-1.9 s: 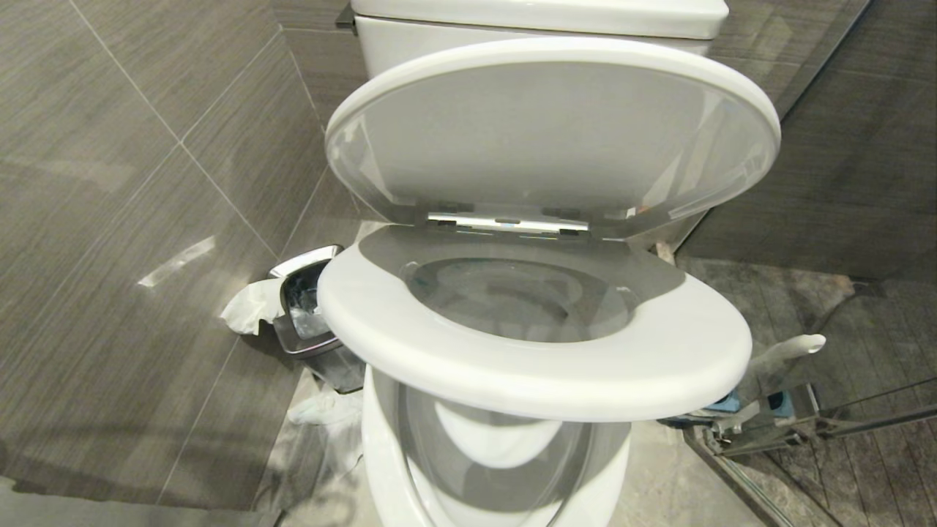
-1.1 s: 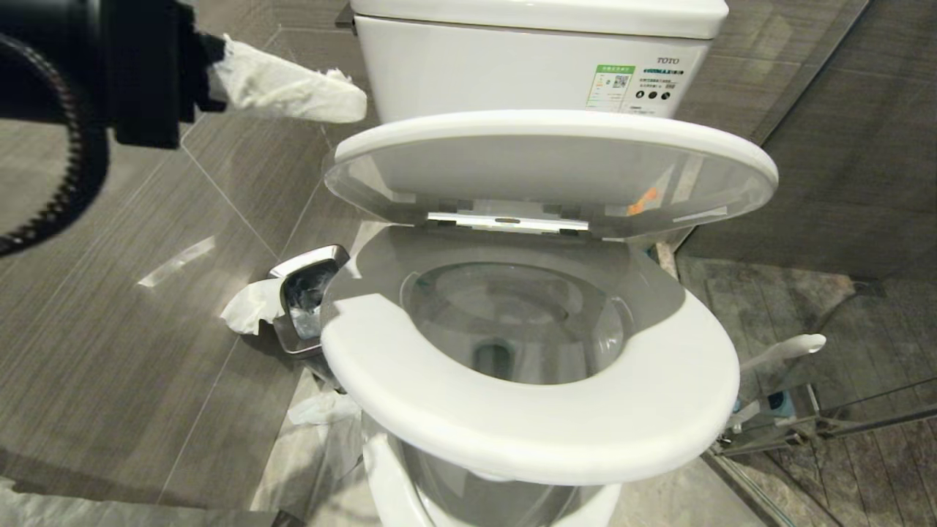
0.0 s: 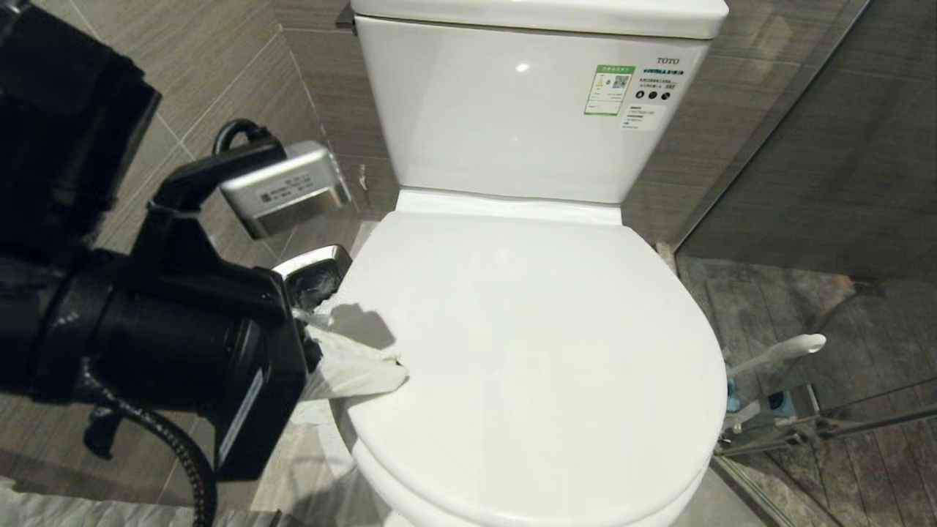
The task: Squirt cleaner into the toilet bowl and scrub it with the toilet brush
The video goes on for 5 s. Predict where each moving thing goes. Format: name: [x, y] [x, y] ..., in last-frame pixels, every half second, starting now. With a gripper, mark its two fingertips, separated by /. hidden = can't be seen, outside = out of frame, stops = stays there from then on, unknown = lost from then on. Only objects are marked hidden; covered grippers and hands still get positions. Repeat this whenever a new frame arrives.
white toilet lid: [530, 370] [520, 391] [512, 395] [507, 394] stops
robot's left gripper: [398, 374]/[399, 376] [423, 418]/[425, 420] [437, 453]/[438, 455] [451, 466]/[453, 468] [447, 491]/[448, 492] [449, 488]/[451, 490] [442, 488]/[443, 490] [431, 421]/[432, 423] [405, 238]/[408, 239] [236, 20]/[239, 20] outside

